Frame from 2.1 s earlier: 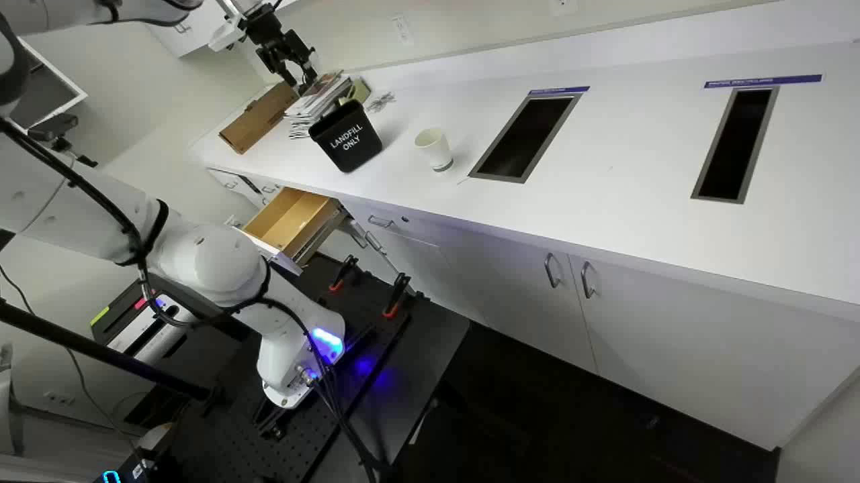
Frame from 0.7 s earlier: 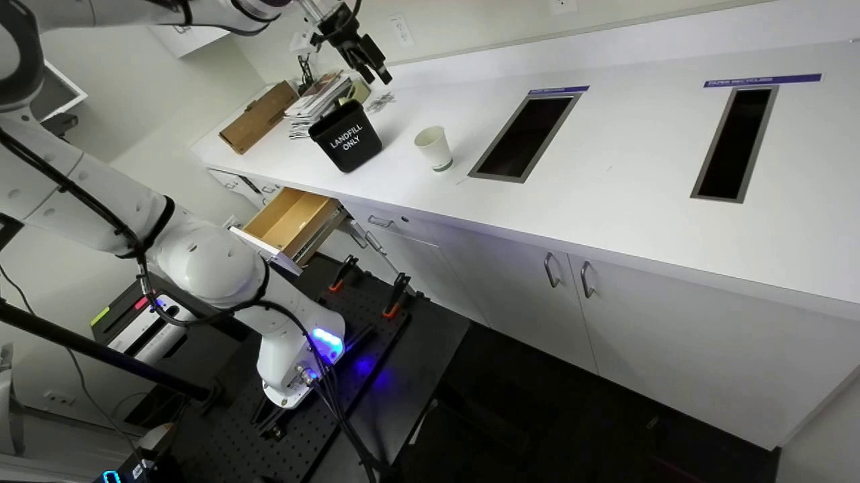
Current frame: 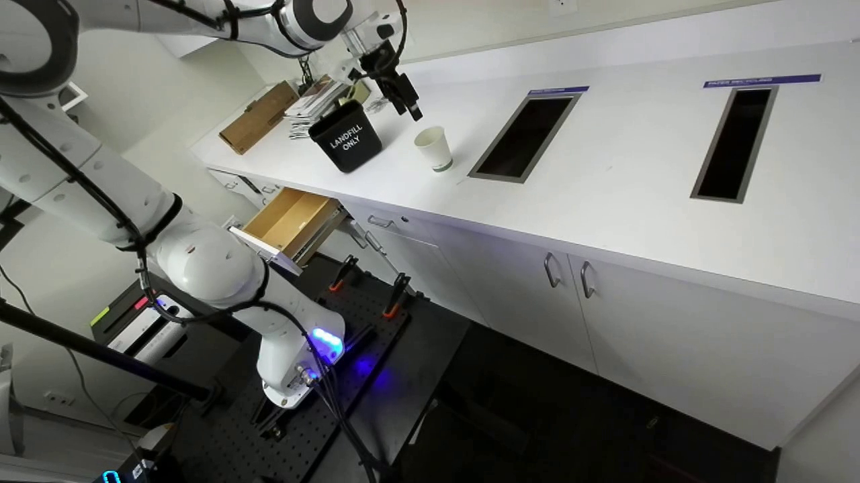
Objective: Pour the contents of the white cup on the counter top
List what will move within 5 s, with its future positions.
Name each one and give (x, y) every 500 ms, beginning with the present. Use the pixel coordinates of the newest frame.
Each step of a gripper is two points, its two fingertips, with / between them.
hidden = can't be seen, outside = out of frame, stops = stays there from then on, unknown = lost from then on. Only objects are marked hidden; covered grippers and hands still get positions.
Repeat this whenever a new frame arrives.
white paper cup: (434, 149) (434, 149) (434, 149) (434, 149) (435, 151) (445, 144) (459, 133) (479, 127) (511, 137) (521, 136) (573, 140)
gripper: (419, 118)/(404, 113) (436, 135)/(421, 127) (443, 145)/(428, 136) (444, 152)/(435, 147) (440, 148)/(439, 148) (434, 134)/(433, 134) (432, 104)/(432, 104) (473, 116)/(473, 116) (500, 122)/(500, 122) (507, 123)/(507, 123) (562, 128)/(562, 129)

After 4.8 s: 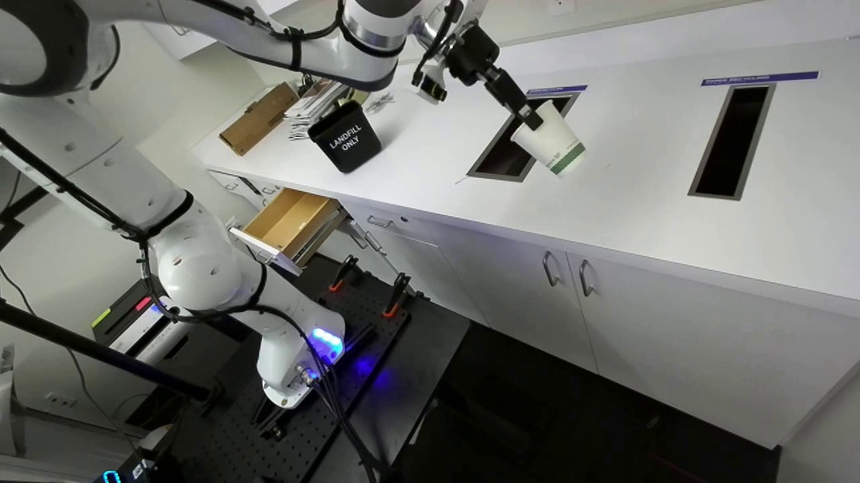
white paper cup: (550, 138) (608, 142) (628, 146) (640, 150) (642, 153) (642, 155) (641, 154) (638, 152) (640, 150) (643, 145) (646, 141)
gripper: (538, 125)/(538, 125) (594, 127)/(594, 127) (620, 131)/(620, 132) (623, 134)/(623, 134) (626, 138)/(626, 139) (628, 142)/(628, 143) (620, 137)/(620, 138) (615, 134)/(615, 135) (618, 134)/(619, 135) (621, 128)/(622, 129) (623, 123)/(624, 125)

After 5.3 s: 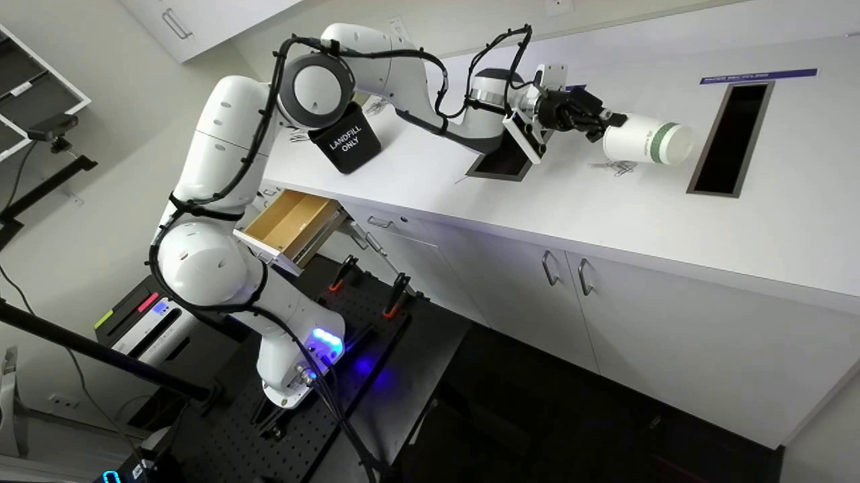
white paper cup: (648, 140) (645, 135) (643, 130) (640, 125) (640, 110) (622, 111) (605, 113) (587, 115) (568, 118) (552, 116) (541, 118)
gripper: (623, 123)/(624, 124) (621, 118)/(621, 120) (619, 113)/(619, 115) (616, 109)/(617, 111) (616, 94)/(617, 95) (602, 81)/(602, 82) (583, 78)/(583, 79) (570, 95)/(570, 96) (556, 102)/(556, 102) (551, 101)/(550, 101) (539, 112)/(538, 112)

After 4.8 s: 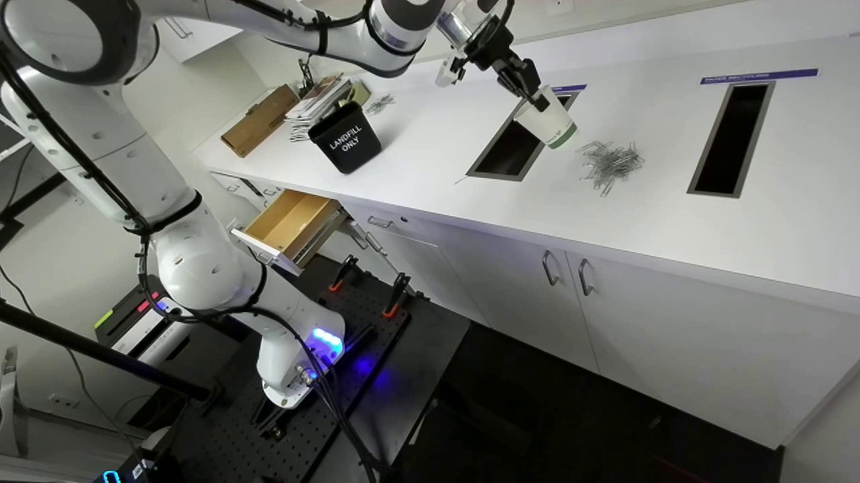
white paper cup: (546, 117) (533, 119) (530, 120) (526, 121) (542, 111) (557, 111) (561, 111) stops
gripper: (545, 107)/(544, 107) (535, 109)/(534, 109) (535, 111)/(535, 110) (530, 115)/(529, 115) (547, 104)/(547, 104) (563, 104)/(562, 103) (569, 107)/(568, 106) (577, 107)/(565, 99) (582, 102)/(561, 88) (588, 85)/(567, 72) (587, 72)/(563, 59)

